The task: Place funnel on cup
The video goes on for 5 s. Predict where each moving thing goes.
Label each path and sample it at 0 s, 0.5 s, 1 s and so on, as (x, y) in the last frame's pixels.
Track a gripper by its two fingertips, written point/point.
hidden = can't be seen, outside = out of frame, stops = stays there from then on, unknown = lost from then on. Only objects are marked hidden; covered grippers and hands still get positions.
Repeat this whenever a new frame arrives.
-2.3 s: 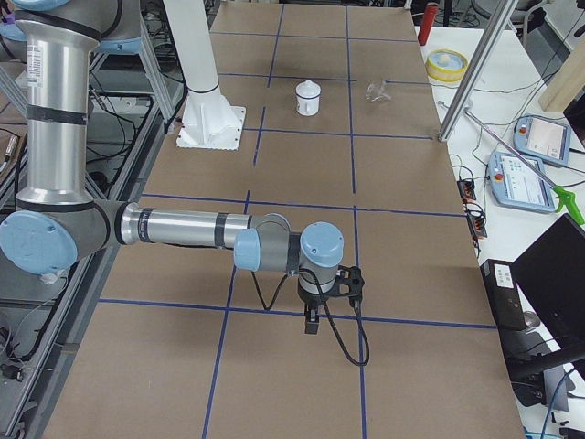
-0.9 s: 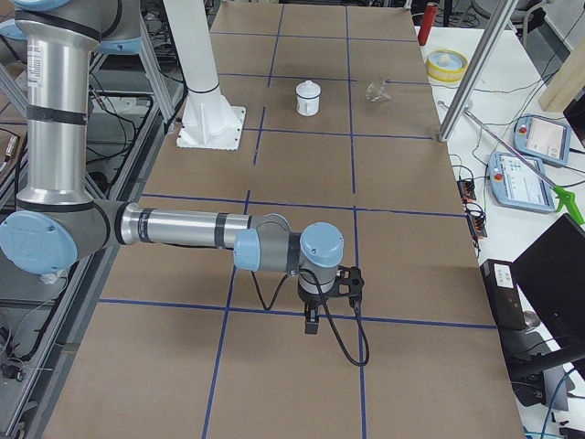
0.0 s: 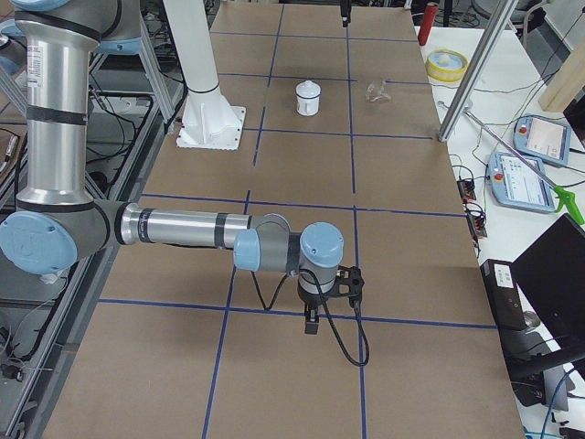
white cup lid with knob: (308, 88) (308, 88) (308, 88) (308, 88) (308, 88) (308, 88) (308, 88) (308, 87) (307, 78) (304, 59) (308, 73)
robot's left gripper: (345, 27)/(343, 31) (321, 65)/(323, 73) (308, 81)/(311, 92) (306, 82)/(309, 93) (306, 82)/(309, 93) (306, 82)/(309, 93) (306, 83)/(308, 93) (306, 86)/(307, 91) (304, 74)/(305, 78) (302, 55)/(302, 59) (306, 70)/(305, 74)

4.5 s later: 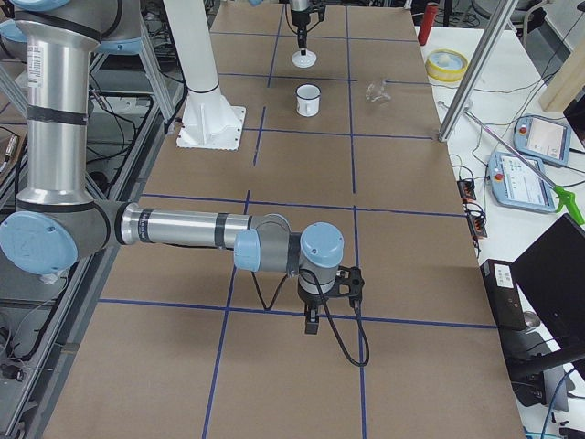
white cup lid with knob: (303, 59) (308, 73) (309, 79) (310, 82) stops
robot's left gripper: (302, 55)/(302, 59) (306, 70)/(305, 73) (308, 77)/(307, 81) (308, 79)/(307, 83) (309, 81)/(308, 85) (311, 76)/(310, 83) (328, 63)/(333, 68) (351, 67)/(364, 63) (363, 85)/(379, 77) (364, 92)/(379, 84) (371, 88)/(383, 81)

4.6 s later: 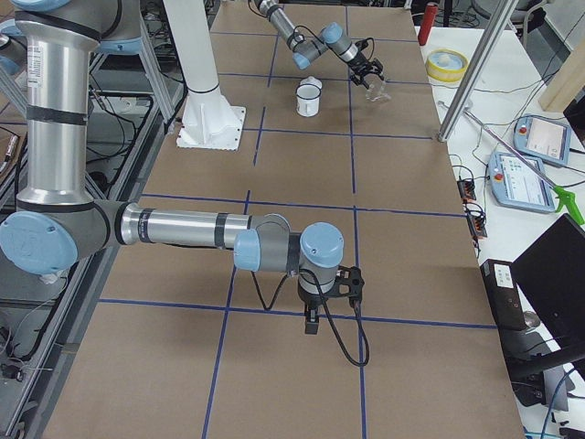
clear funnel: (377, 91) (377, 91) (377, 91) (378, 87) (381, 77) (363, 65) (334, 52) (319, 55) (312, 67) (306, 80) (304, 84)
robot's left gripper: (366, 91)/(380, 83) (372, 88)/(384, 81) (377, 88)/(383, 84) (383, 84)/(383, 83) (390, 68)/(390, 68) (369, 56)/(370, 55) (338, 46)/(339, 46) (322, 60)/(322, 60) (314, 79)/(315, 79) (311, 90)/(311, 91) (307, 96)/(307, 96)

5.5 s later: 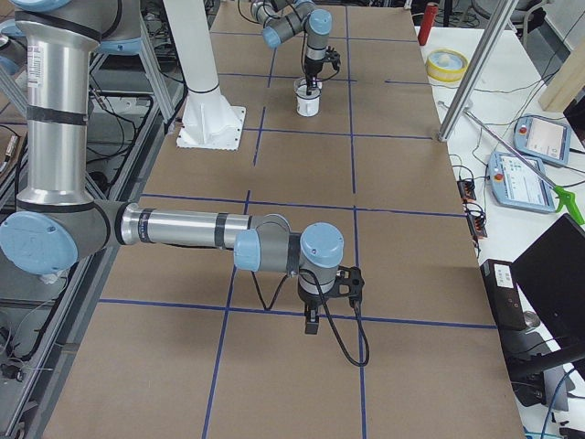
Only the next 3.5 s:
robot's left gripper: (306, 97)/(306, 98) (308, 100)/(308, 101) (308, 98)/(309, 103) (317, 69)/(320, 80) (338, 24)/(336, 33) outside outside outside

